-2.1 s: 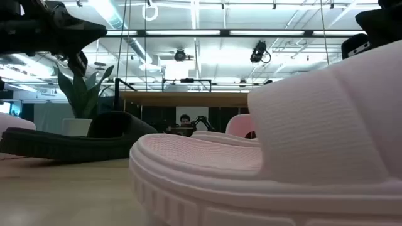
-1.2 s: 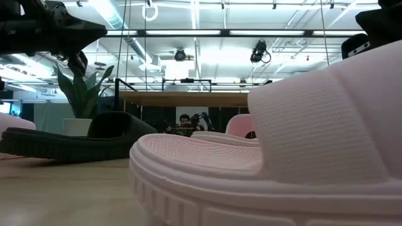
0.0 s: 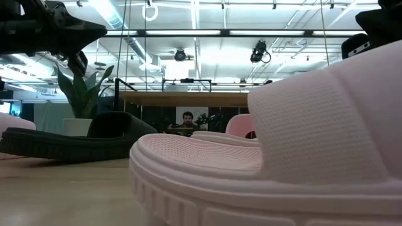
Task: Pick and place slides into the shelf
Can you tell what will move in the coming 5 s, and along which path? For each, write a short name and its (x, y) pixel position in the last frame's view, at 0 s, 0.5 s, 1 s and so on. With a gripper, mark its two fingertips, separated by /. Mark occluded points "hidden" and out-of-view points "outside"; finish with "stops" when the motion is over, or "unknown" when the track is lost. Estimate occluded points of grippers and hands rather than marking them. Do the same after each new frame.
robot's left gripper: (106, 31)/(104, 28) (106, 30)/(105, 28) (109, 33)/(108, 31) (107, 34)/(107, 33) (97, 27)/(96, 26) outside (117, 4)/outside (129, 17)/(127, 13) (130, 20)/(128, 17) (130, 23)/(129, 20) (131, 24)/(129, 20)
robot's right gripper: (360, 15)/(358, 17) (360, 15)/(358, 16) (360, 15)/(358, 16) (360, 15)/(358, 16) (360, 15)/(358, 16) (359, 15)/(358, 16) (328, 0)/(328, 1) outside (251, 63)/(251, 66) (248, 106)/(250, 104) (256, 111)/(259, 109)

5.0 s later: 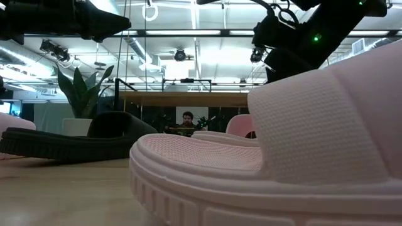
pink slide sandal: (236, 133) (240, 133) (256, 134) (257, 118) (244, 51) (237, 53) (243, 77) (247, 83) stops
robot's right gripper: (256, 111)/(259, 109) (259, 116)/(262, 114) (271, 127)/(274, 123) (271, 122)/(272, 122) (235, 26)/(235, 26) (240, 58)/(240, 58) (247, 73)/(247, 73) (248, 76)/(251, 74) (247, 76)/(252, 73) (241, 74)/(246, 71) (242, 67)/(247, 66)

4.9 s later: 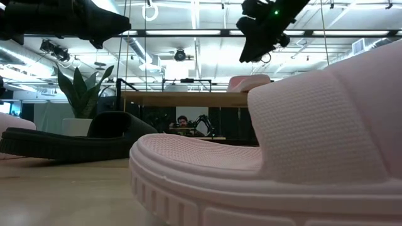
pink slide sandal: (10, 136) (10, 136) (10, 136) (10, 136) (10, 136) (10, 136) (10, 136) (5, 138) (1, 137) (14, 124) (77, 70)
robot's left gripper: (131, 25)/(128, 20) (130, 25)/(129, 20) (130, 16)/(128, 10) (133, 15)/(129, 11) (116, 19)/(108, 15) (72, 12)/(58, 6) (42, 102)/(7, 103) outside outside outside (1, 103)/outside
robot's right gripper: (240, 62)/(245, 62) (250, 88)/(255, 87) (244, 67)/(249, 66) (232, 56)/(234, 57) (228, 43)/(229, 44) (235, 56)/(237, 59) (245, 52)/(245, 55) stops

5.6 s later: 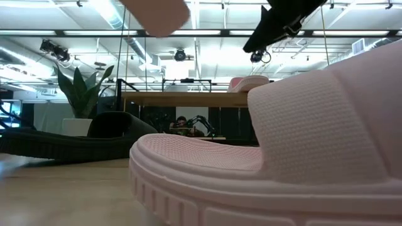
pink slide sandal: (153, 6) (205, 58) (203, 76) (204, 81) (205, 85) (205, 85) (205, 85) (205, 85) (209, 85) (213, 85) (216, 85)
robot's left gripper: outside (210, 61)/(210, 61) (206, 72)/(206, 73) (207, 78)/(209, 81) (210, 71)/(215, 78) (194, 53)/(198, 60) (178, 82)/(178, 82) (180, 90)/(180, 90) (196, 90)/(196, 90) (197, 91)/(197, 91) (201, 45)/(202, 45)
robot's right gripper: (245, 49)/(247, 49) (286, 18)/(287, 22) (288, 18)/(289, 21) (288, 19)/(289, 22) (289, 21)/(290, 23) (289, 21)/(290, 24) (288, 29)/(289, 31) (288, 29)/(289, 31) (288, 28)/(289, 31) (288, 28)/(288, 31) (292, 34)/(293, 36)

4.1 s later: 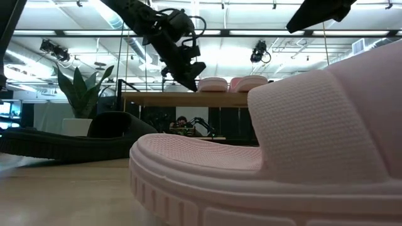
pink slide sandal: (298, 154) (298, 154) (298, 154) (298, 154) (298, 154) (298, 154) (298, 154) (289, 153) (274, 151) (259, 149) (254, 148)
robot's left gripper: (196, 89)/(197, 89) (197, 90)/(197, 90) (202, 37)/(202, 37) outside outside (162, 40)/(154, 39) (159, 44)/(151, 43) (161, 43)/(156, 42) stops
robot's right gripper: (288, 28)/(288, 31) (288, 28)/(288, 31) (296, 39)/(297, 41) (305, 51)/(308, 53) (319, 30)/(316, 37) (314, 17)/(302, 28) outside/(341, 9) (380, 103)/(332, 93) (364, 89)/(316, 84) (324, 86)/(286, 80) (359, 67)/(308, 50)

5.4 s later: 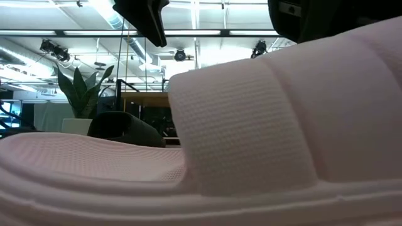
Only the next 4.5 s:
pink slide sandal: (236, 143) (236, 145) (262, 29) (222, 20) (178, 45) (176, 62) (184, 75) (186, 82) (183, 80) (184, 78)
robot's left gripper: (163, 45)/(159, 44) (164, 46)/(160, 46) (146, 23)/(145, 22) outside outside outside outside outside outside outside
robot's right gripper: (320, 121)/(278, 94) (272, 116)/(248, 98) (242, 16)/(243, 16) (226, 23)/(226, 23) (185, 48)/(186, 48) (190, 57)/(191, 57) (197, 75)/(198, 75) (193, 78)/(198, 77) (187, 77)/(193, 77) (184, 70)/(190, 70)

